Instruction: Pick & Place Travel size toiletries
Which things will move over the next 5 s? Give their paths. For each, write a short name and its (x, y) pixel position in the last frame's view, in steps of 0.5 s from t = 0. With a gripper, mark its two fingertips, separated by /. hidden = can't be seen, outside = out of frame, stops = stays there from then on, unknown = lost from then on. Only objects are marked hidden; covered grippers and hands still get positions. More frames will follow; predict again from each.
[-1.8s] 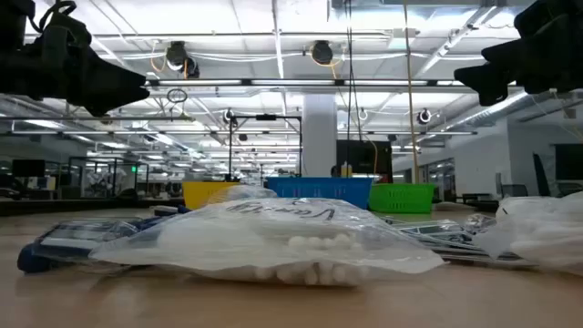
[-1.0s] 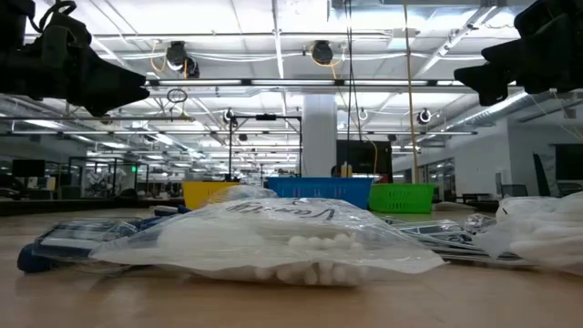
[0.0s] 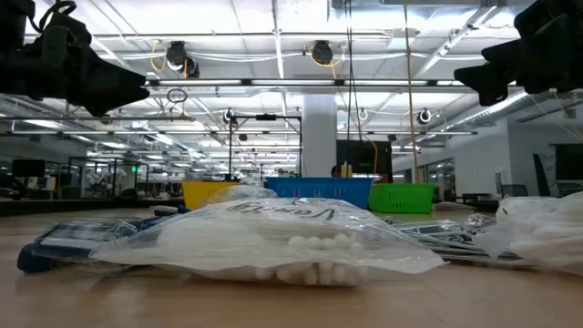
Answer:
robot's right gripper: (477, 68)/(450, 86) (477, 68)/(450, 86) (477, 68)/(450, 86) (477, 68)/(450, 86) (477, 68)/(450, 86) (475, 36)/(450, 70) (472, 24)/(449, 61) (455, 41)/(441, 72) (457, 30)/(436, 58) (457, 206)/(437, 203) (504, 230)/(468, 227)

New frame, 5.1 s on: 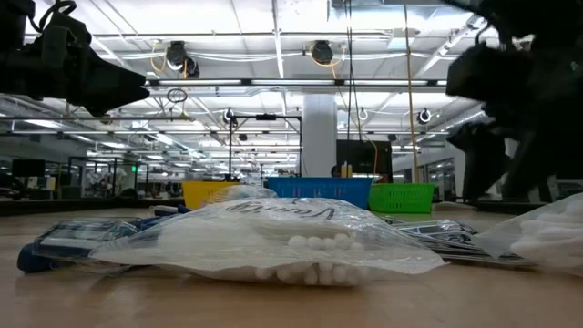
silver nail clipper: hidden hidden (465, 224) (465, 219) (415, 140) (350, 66) (316, 52) (312, 44) stops
robot's left gripper: (151, 93)/(147, 82) (151, 92)/(147, 82) (151, 92)/(147, 82) (151, 92)/(147, 82) (151, 92)/(147, 80) (152, 73)/(145, 55) (185, 65)/(180, 50) (286, 33)/(284, 18) (327, 29)/(327, 12) (326, 20)/(327, 5) (326, 20)/(326, 17)
robot's right gripper: (494, 208)/(461, 209) (563, 248)/(514, 241) (483, 248)/(461, 241) (469, 245)/(466, 244) (408, 146)/(405, 147) (333, 64)/(333, 66) (309, 64)/(308, 65) (307, 57)/(307, 59) (309, 49)/(308, 51) stops

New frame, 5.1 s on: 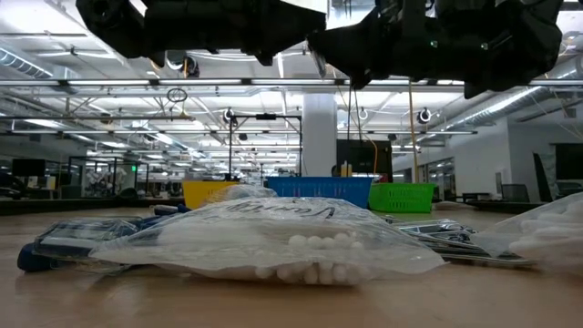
silver nail clipper: (314, 46) (247, 64) (220, 138) hidden hidden hidden hidden hidden hidden hidden hidden
slim silver nail clipper: (432, 227) (432, 227) (432, 227) (432, 227) (432, 227) (432, 227) (432, 227) (428, 227) (419, 221) (396, 148) (372, 75)
robot's left gripper: (323, 21)/(323, 19) (254, 59)/(257, 57) (226, 137)/(228, 137) (220, 178)/(228, 177) (222, 153)/(238, 151) (249, 68)/(257, 57) (256, 53)/(261, 36) (255, 52)/(257, 34) (254, 53)/(257, 34) (263, 61)/(266, 44) (314, 14)/outside
robot's right gripper: (308, 55)/(306, 60) (322, 82)/(322, 96) (355, 99)/(360, 107) (356, 101)/(360, 108) (359, 99)/(361, 106) (404, 148)/(389, 154) (418, 237)/(392, 232) (418, 259)/(401, 251) (409, 233)/(406, 232) (340, 77)/(339, 78) (351, 37)/(350, 40)

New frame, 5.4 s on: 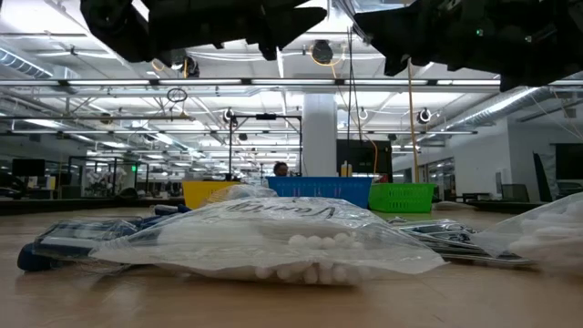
slim silver nail clipper: (353, 16) (355, 16) (355, 17) (351, 11) (301, 39) (241, 108) hidden hidden hidden hidden hidden
robot's left gripper: (326, 11)/outside (349, 6)/outside (351, 1)/outside (350, 2)/outside (318, 34)/(320, 33) (232, 107)/(235, 107) (220, 159)/(223, 158) (214, 166)/(225, 164) (235, 142)/(247, 134) (250, 74)/(259, 63) (254, 81)/(262, 69)
robot's right gripper: (352, 35)/(350, 37) (353, 33)/(351, 35) (353, 33)/(351, 35) (353, 48)/(347, 56) (371, 105)/(371, 112) (386, 102)/(386, 110) (386, 102)/(386, 110) (386, 101)/(386, 110) (389, 82)/(385, 95) (405, 128)/(385, 131) outside/(523, 214)

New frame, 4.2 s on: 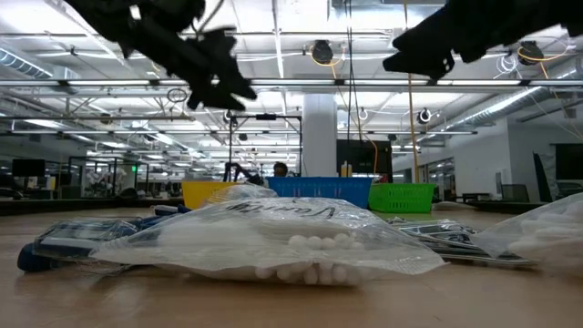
green nail clipper: hidden hidden hidden hidden hidden hidden hidden (407, 97) (371, 69) (374, 48) (375, 48)
robot's left gripper: (246, 106)/(256, 96) (252, 74)/(259, 62) (254, 85)/(262, 74) (253, 85)/(262, 74) (253, 86)/(261, 75) (253, 86)/(261, 76) (253, 86)/(261, 76) (253, 85)/(262, 74) (280, 86)/(288, 76) (329, 48)/(337, 45) (372, 29)/(383, 15)
robot's right gripper: (390, 63)/(379, 80) (498, 180)/(452, 177) outside/(547, 237) outside/(564, 220) outside/(548, 252) outside/(569, 258) (551, 241)/(541, 240) (407, 119)/(405, 119) (365, 101)/(366, 102) (374, 76)/(373, 78) (374, 74)/(374, 76)

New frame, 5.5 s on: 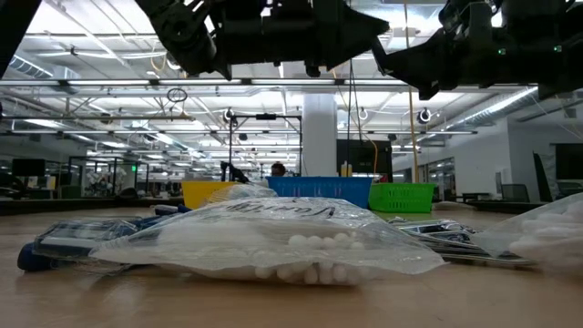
green nail clipper: (376, 48) (366, 51) (355, 54) (280, 78) (222, 141) hidden hidden hidden hidden hidden hidden
robot's left gripper: (375, 39)/(386, 26) (379, 43)/(381, 41) (374, 43)/(374, 43) (275, 77)/(275, 77) (212, 153)/(213, 153) (211, 166)/(215, 165) (224, 158)/(233, 154) (270, 114)/(274, 107) (283, 81)/(285, 70) (282, 83)/(284, 72) (280, 91)/(282, 81)
robot's right gripper: (374, 74)/(374, 76) (374, 74)/(374, 76) (376, 82)/(372, 92) (386, 101)/(387, 111) (389, 99)/(390, 109) (389, 98)/(390, 108) (394, 90)/(389, 104) (425, 100)/(403, 117) (465, 249)/(432, 241) (440, 268)/(416, 254) (423, 268)/(410, 258)

